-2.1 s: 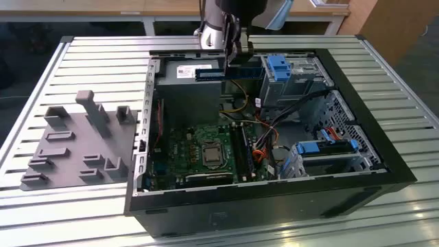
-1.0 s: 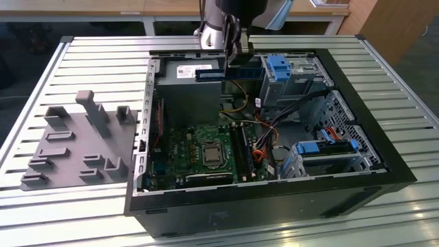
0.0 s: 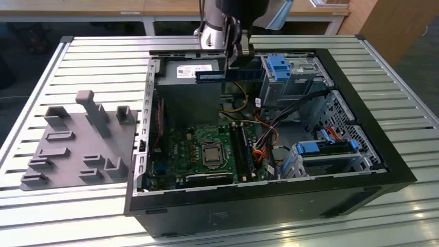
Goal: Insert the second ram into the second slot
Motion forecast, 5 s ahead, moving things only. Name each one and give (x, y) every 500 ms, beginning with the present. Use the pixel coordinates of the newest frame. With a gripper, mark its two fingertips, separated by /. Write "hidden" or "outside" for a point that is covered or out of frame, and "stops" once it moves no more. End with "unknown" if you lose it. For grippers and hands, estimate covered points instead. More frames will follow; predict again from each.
blue RAM stick: (230, 76) (230, 77) (231, 78) (231, 80) (232, 82) (232, 85) (232, 88) (233, 91) stops
gripper: (231, 75)/(231, 76) (231, 76)/(231, 77) (231, 77)/(232, 78) (232, 78)/(232, 80) (232, 80)/(232, 82) (233, 83)/(233, 84) (233, 86)/(234, 88) (234, 89)/(234, 91) (235, 92)/(235, 93) stops

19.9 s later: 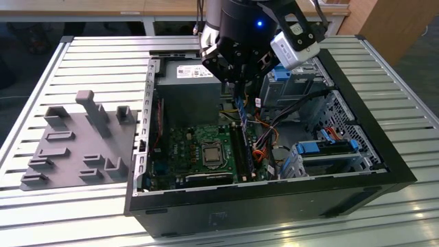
blue RAM stick: (239, 101) (239, 102) (239, 102) (239, 103) (239, 104) (239, 104) (239, 105) (239, 106) (239, 107) stops

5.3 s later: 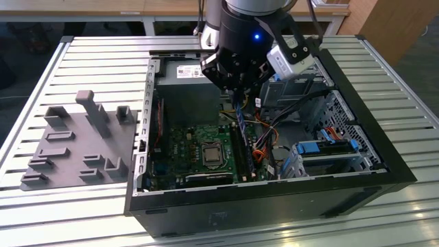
blue RAM stick: (238, 110) (238, 112) (238, 114) (238, 116) (238, 118) (238, 120) (237, 123) (237, 124) (237, 127) stops
gripper: (238, 101)/(236, 101) (238, 102)/(236, 102) (238, 103)/(236, 103) (238, 104)/(236, 104) (237, 106)/(235, 107) (238, 109)/(236, 109) (238, 111)/(236, 111) (237, 112)/(235, 112) (237, 113)/(235, 114) stops

